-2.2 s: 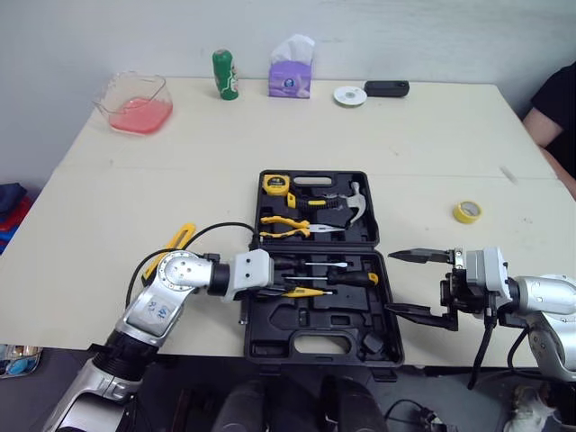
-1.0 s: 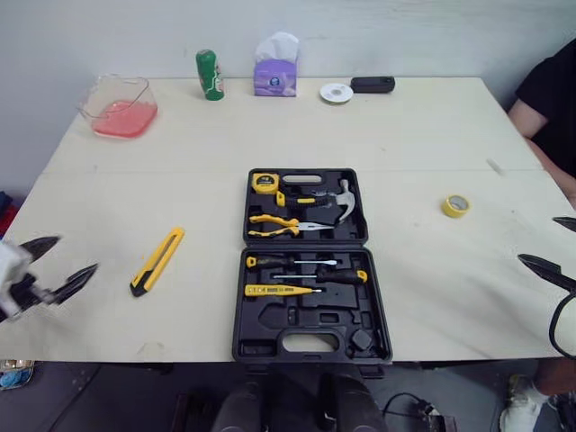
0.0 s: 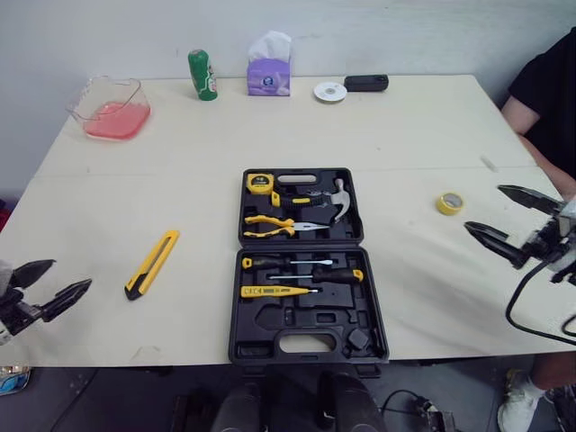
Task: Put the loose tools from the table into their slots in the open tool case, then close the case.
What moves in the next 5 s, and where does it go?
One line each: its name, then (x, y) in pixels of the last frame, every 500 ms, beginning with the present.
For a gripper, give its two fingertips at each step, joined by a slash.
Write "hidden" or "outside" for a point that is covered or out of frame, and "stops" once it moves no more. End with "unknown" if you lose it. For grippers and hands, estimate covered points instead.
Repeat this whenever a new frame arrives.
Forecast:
yellow utility knife: (151, 265) (154, 263) (157, 261) (159, 259) (172, 247) (249, 278) (301, 303) (311, 314) stops
yellow tape roll: (450, 203) (453, 205) (457, 206) (459, 208) (459, 207) (464, 209) stops
left gripper: (56, 260)/(93, 279) (107, 256)/(143, 269) (147, 258)/(178, 271) (157, 258)/(168, 265) (167, 244)/(181, 257) (243, 270)/(246, 290) (293, 292)/(292, 316) (301, 301)/(303, 324) (301, 300)/(303, 325) (310, 285)/(307, 321) (322, 274)/(317, 315)
right gripper: (497, 187)/(464, 224) (425, 204)/(408, 253) (377, 224)/(373, 283) (374, 230)/(368, 289) (383, 227)/(378, 284) (414, 246)/(406, 301) (435, 261)/(426, 315) (437, 265)/(427, 319) (430, 257)/(420, 311) (428, 250)/(417, 304) (429, 251)/(416, 304)

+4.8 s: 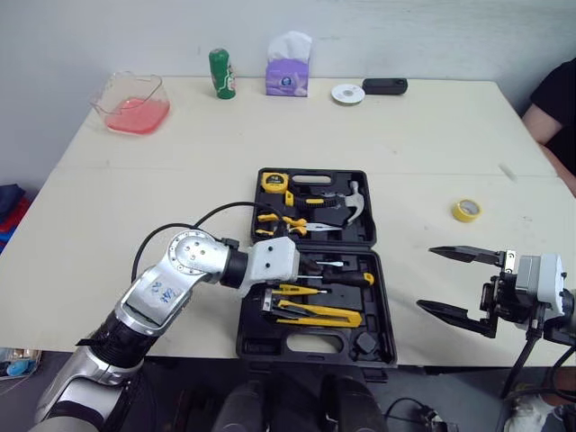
yellow utility knife: (313, 316) (312, 317) (311, 318) (311, 320) (308, 319) (305, 318) stops
yellow tape roll: (466, 211) (465, 212) (463, 212) (462, 213) (457, 211) (453, 209) (449, 206) (446, 204) (450, 203) stops
black plastic tool case: (316, 267) (315, 268) (315, 269) (314, 269) (311, 269) (308, 268) stops
left gripper: (322, 268)/(317, 315) (321, 283)/(317, 316) (319, 297)/(317, 317) (318, 311)/(318, 318) (254, 292)/(265, 301) (189, 272)/(212, 285) (125, 252)/(159, 268) (95, 230)/(135, 252) (202, 199)/(225, 241) (242, 201)/(262, 250) (249, 212)/(266, 263)
right gripper: (428, 249)/(416, 302) (430, 254)/(417, 307) (431, 260)/(418, 311) (432, 265)/(419, 316) (467, 252)/(447, 293) (502, 239)/(474, 271) (537, 226)/(501, 248) (553, 210)/(513, 227) (490, 179)/(463, 210) (459, 194)/(444, 223) (446, 195)/(435, 230)

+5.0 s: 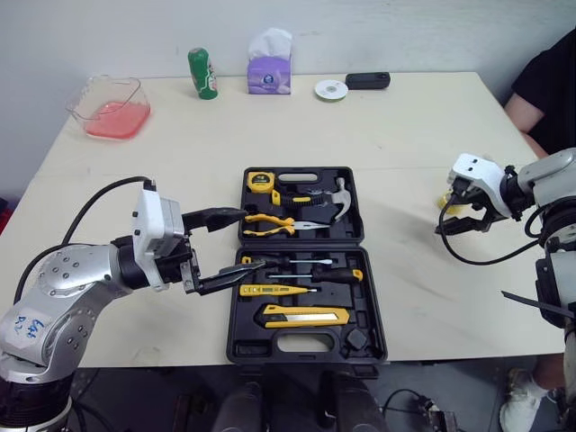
yellow tape roll: (452, 203) (451, 202) (452, 200) (451, 200) (450, 200) (445, 220) (436, 272) (433, 292) stops
left gripper: (249, 212)/(266, 263) (251, 220)/(268, 272) (248, 219)/(265, 271) (251, 219)/(268, 273) (254, 220)/(271, 276) (259, 223)/(274, 279) (266, 228)/(277, 284) (270, 231)/(279, 287) (274, 233)/(281, 289) (278, 235)/(283, 291) (279, 237)/(284, 294)
right gripper: (446, 195)/(435, 230) (445, 192)/(432, 226) (442, 188)/(428, 218) (443, 190)/(432, 214) (444, 192)/(436, 210) (442, 215)/(436, 230) (435, 269)/(430, 284) (439, 285)/(442, 313) (443, 281)/(454, 322) (437, 285)/(446, 326) (432, 286)/(442, 327)

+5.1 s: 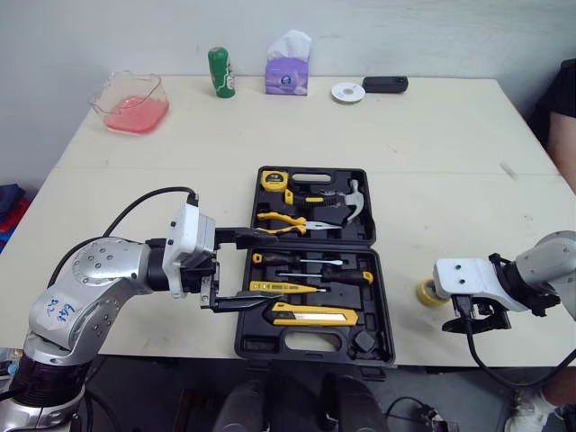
yellow tape roll: (434, 292) (436, 299) (400, 293) (374, 326) (368, 337) (367, 338) stops
left gripper: (279, 238)/(284, 294) (282, 241)/(287, 301) (285, 267)/(278, 335) (279, 284)/(273, 348) (276, 285)/(273, 348) (274, 287)/(271, 349) (269, 284)/(267, 345) (259, 280)/(259, 340) (246, 278)/(250, 334) (214, 257)/(227, 300) (201, 242)/(218, 271)
right gripper: (431, 286)/(441, 328) (434, 296)/(437, 311) (402, 298)/(406, 311) (375, 328)/(382, 341) (367, 336)/(376, 352) (363, 329)/(389, 370) (358, 333)/(371, 356) (353, 337)/(357, 347) (348, 339)/(350, 345) (378, 299)/(380, 305) (397, 265)/(397, 271)

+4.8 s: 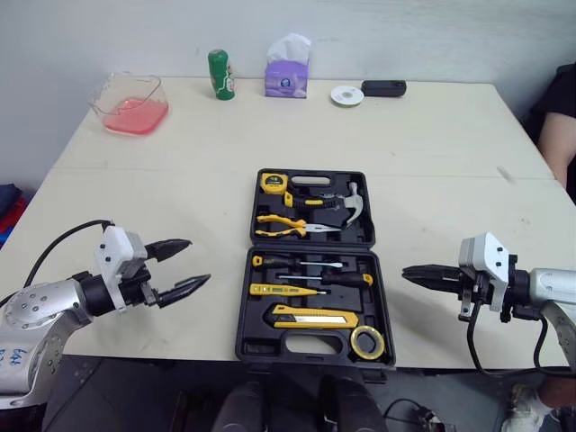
yellow utility knife: (311, 317) (310, 316) (310, 315) (310, 319) (311, 325) (312, 325) (312, 325) (311, 324) (310, 323) (307, 310) (302, 287)
yellow tape roll: (367, 343) (367, 342) (366, 340) (367, 343) (369, 350) (371, 351) (370, 350) (369, 349) (368, 348) (363, 334) (355, 310)
black plastic tool case: (315, 268) (314, 267) (314, 266) (313, 269) (315, 274) (317, 274) (315, 274) (315, 273) (313, 272) (311, 255) (308, 227)
left gripper: (192, 242)/(212, 275) (215, 243)/(227, 265) (237, 243)/(243, 255) (250, 248)/(251, 252) (235, 249)/(240, 258) (211, 226)/(229, 241) (226, 207)/(242, 218) (259, 220)/(257, 225) (264, 223)/(260, 228) (259, 210)/(258, 215) (250, 188)/(255, 193)
right gripper: (402, 269)/(402, 274) (389, 260)/(389, 266) (377, 251)/(377, 257) (369, 249)/(369, 255) (382, 254)/(381, 263) (414, 244)/(401, 257) (406, 223)/(390, 233) (365, 220)/(366, 226) (358, 224)/(363, 229) (360, 214)/(363, 219) (367, 193)/(367, 201)

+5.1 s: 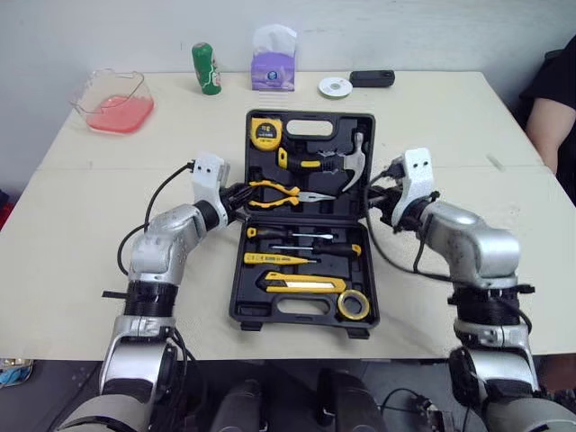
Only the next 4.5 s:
yellow tape roll: (354, 305) (347, 295) hidden hidden hidden hidden hidden hidden hidden hidden
black plastic tool case: (307, 221) (303, 243) (305, 254) (311, 256) (314, 257) (314, 256) (317, 256) stops
left gripper: (248, 184)/(255, 189) (236, 207)/(242, 211) (224, 218)/(230, 223) (215, 222)/(218, 226) (228, 236)/(230, 239) (242, 260)/(243, 264) (229, 263)/(231, 267) (239, 213)/(241, 218) (249, 214)/(250, 219) (247, 239)/(247, 245)
right gripper: (368, 189)/(367, 197) (374, 210)/(370, 217) (384, 229)/(380, 235) (397, 247)/(395, 252) (388, 255)/(387, 260) (374, 244)/(374, 249) (385, 232)/(384, 236) (398, 287)/(397, 291) (376, 286)/(375, 292) (379, 258)/(378, 264)

